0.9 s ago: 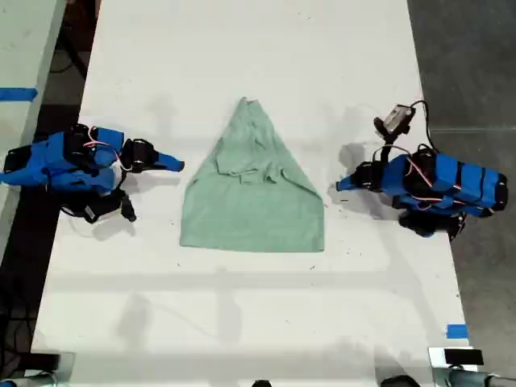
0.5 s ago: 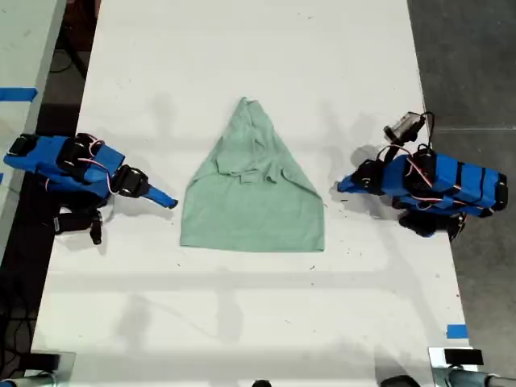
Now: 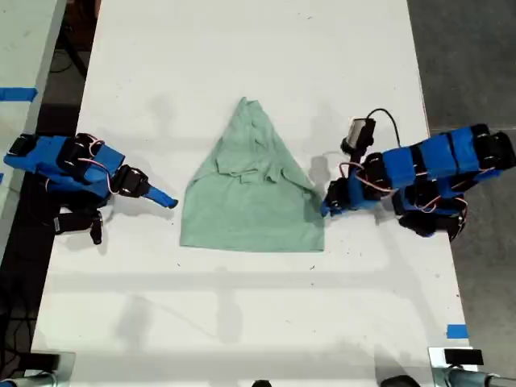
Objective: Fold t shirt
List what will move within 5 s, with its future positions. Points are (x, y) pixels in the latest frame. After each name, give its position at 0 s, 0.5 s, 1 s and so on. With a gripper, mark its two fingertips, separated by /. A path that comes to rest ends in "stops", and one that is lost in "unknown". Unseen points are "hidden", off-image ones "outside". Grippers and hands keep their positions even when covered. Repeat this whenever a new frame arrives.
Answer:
robot's left gripper: (172, 206)/(174, 206) (172, 206)/(174, 206) (172, 206)/(174, 206) (172, 206)/(174, 206) (172, 206)/(174, 206) (172, 206)/(174, 206) (172, 206)/(174, 206) (171, 204)/(173, 204) (180, 186)/(180, 186) (183, 176)/(183, 176) (183, 176)/(183, 176)
robot's right gripper: (327, 207)/(330, 208) (321, 219)/(330, 221) (312, 210)/(313, 210) (265, 210)/(266, 210) (263, 202)/(283, 200) (335, 176)/(336, 176) (349, 188)/(350, 189) stops

